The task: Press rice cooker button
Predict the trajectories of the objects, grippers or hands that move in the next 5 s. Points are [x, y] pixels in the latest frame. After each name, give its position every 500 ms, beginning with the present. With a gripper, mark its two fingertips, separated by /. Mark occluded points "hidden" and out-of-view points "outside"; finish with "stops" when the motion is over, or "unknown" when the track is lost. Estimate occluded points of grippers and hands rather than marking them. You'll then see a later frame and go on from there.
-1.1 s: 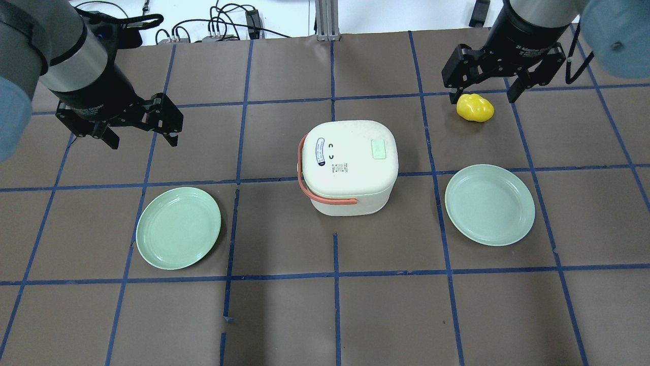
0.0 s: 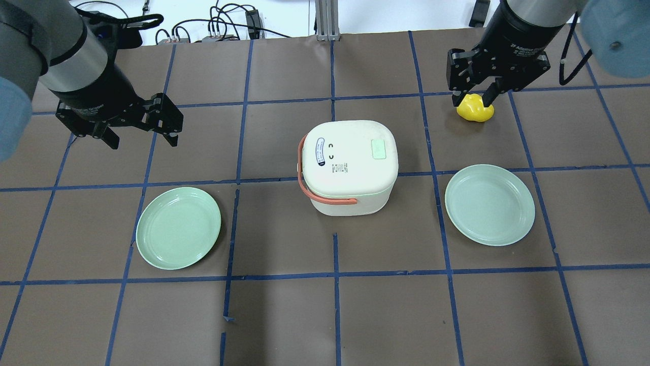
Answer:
robot's right gripper: [453, 101]/[489, 101] [437, 110]/[437, 110] [409, 125]/[410, 125] [393, 130]/[393, 130] [381, 136]/[381, 136] [380, 140]/[380, 140] [378, 143]/[378, 143] stops

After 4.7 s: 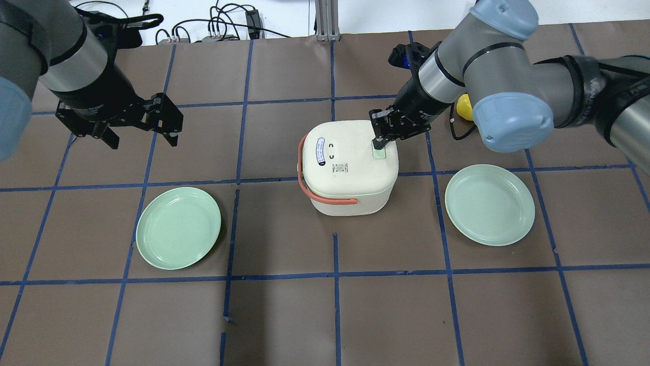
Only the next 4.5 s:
white rice cooker lid: [349, 159] [349, 159] [350, 154] [334, 137] [306, 132] stops
robot's right gripper: [377, 145]/[377, 145] [377, 144]/[377, 144] [372, 137]/[388, 137] [386, 124]/[431, 125] [431, 91]/[483, 90] [447, 75]/[500, 76] [445, 69]/[497, 70] [450, 73]/[502, 72] [459, 102]/[511, 101] [464, 108]/[518, 105]

